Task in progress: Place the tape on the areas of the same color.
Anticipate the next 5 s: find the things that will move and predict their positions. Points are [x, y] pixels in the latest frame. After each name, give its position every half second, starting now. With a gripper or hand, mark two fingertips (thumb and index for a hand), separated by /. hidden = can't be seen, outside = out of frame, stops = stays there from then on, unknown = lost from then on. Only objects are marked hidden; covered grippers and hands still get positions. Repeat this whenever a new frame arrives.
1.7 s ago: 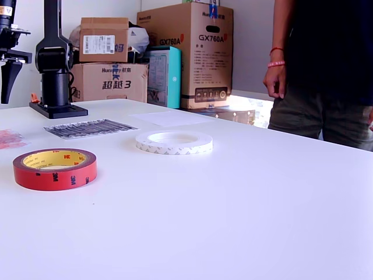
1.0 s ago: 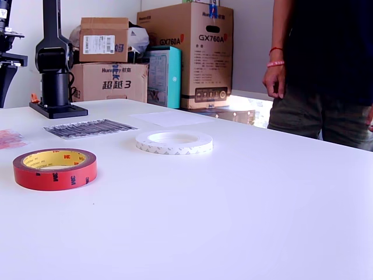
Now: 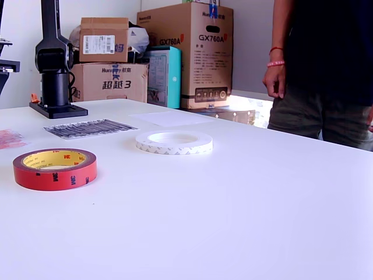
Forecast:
black tape roll: hidden hidden hidden hidden hidden hidden hidden hidden hidden [61, 80] [88, 98]
black robot gripper: [0, 113]/[0, 114] [0, 118]/[0, 119] [0, 122]/[0, 123] [0, 124]/[0, 125] [0, 130]/[0, 131] [0, 136]/[0, 137] [0, 138]/[0, 139] [19, 120]/[21, 120] [42, 97]/[47, 97] [67, 83]/[74, 82] [93, 101]/[99, 100]

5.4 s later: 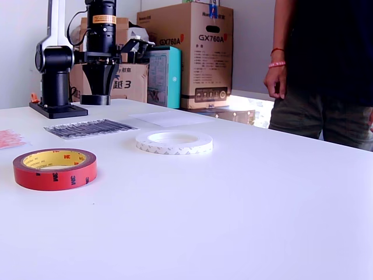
black tape roll: [96, 100] [90, 106] [91, 108] [88, 118] [87, 123] stops
red tape roll: [55, 169] [55, 169] [55, 169] [55, 169] [55, 169] [55, 169] [55, 169] [55, 169] [55, 169] [55, 169] [42, 120]
black robot gripper: [99, 102]/[105, 101] [94, 108]/[100, 107] [95, 110]/[101, 110] [91, 113]/[99, 112] [88, 108]/[98, 107] [74, 92]/[90, 92] [52, 90]/[76, 92] [39, 110]/[70, 111] [43, 143]/[77, 142] [57, 167]/[86, 163] [52, 120]/[71, 119]

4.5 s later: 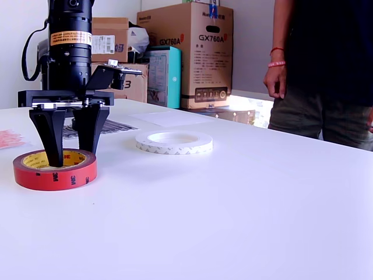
red tape roll: [55, 169] [42, 120] [30, 70] [13, 70] [8, 108] [8, 131] [7, 119] [4, 110] [3, 114] [3, 120] [3, 127]
black robot gripper: [57, 167]/[86, 163] [52, 120]/[71, 119] [48, 74]/[57, 75] [21, 74]/[28, 75] [15, 111]/[21, 111] [17, 134]/[23, 134] [14, 121]/[20, 121] [8, 113]/[14, 113] [2, 115]/[11, 116] [29, 105]/[42, 106] [65, 91]/[82, 92]
human hand on the left: [283, 98]/[277, 98] [283, 98]/[277, 98] [283, 98]/[277, 98] [282, 97]/[277, 97] [280, 96]/[275, 96] [270, 100]/[264, 100] [266, 104]/[260, 105] [301, 110]/[296, 111] [336, 107]/[330, 107] outside outside
human hand on the right: [368, 124]/[370, 129] [368, 124]/[370, 130] [368, 124]/[370, 130] [367, 124]/[369, 130] [363, 121]/[365, 126] [354, 115]/[356, 120] [355, 112]/[359, 116] outside outside outside outside

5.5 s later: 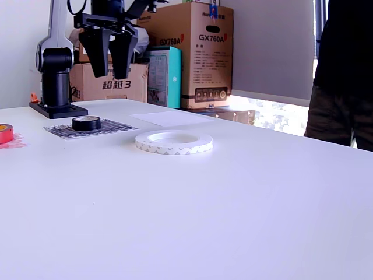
white tape roll: [174, 142] [174, 142] [174, 142] [174, 142] [172, 130] [187, 107] [205, 87] [188, 91] [173, 100] [166, 107] [166, 110]
black robot gripper: [101, 76]/[121, 79] [144, 102]/[156, 100] [178, 125]/[185, 120] [177, 138]/[185, 129] [178, 129]/[185, 123] [191, 106]/[197, 103] [204, 87]/[207, 86] [186, 92]/[189, 91] [170, 100]/[173, 99] [164, 106]/[166, 105] [169, 93]/[172, 92]

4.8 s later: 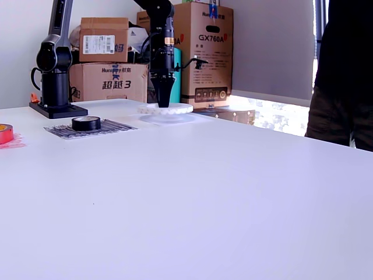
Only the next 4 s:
white tape roll: [166, 108] [166, 112] [166, 116] stops
black robot gripper: [163, 107]/[166, 106] [178, 73]/[181, 71] [193, 38]/[197, 35] outside outside outside [79, 14]/[90, 23] [81, 34]/[92, 42] [85, 37]/[95, 44]

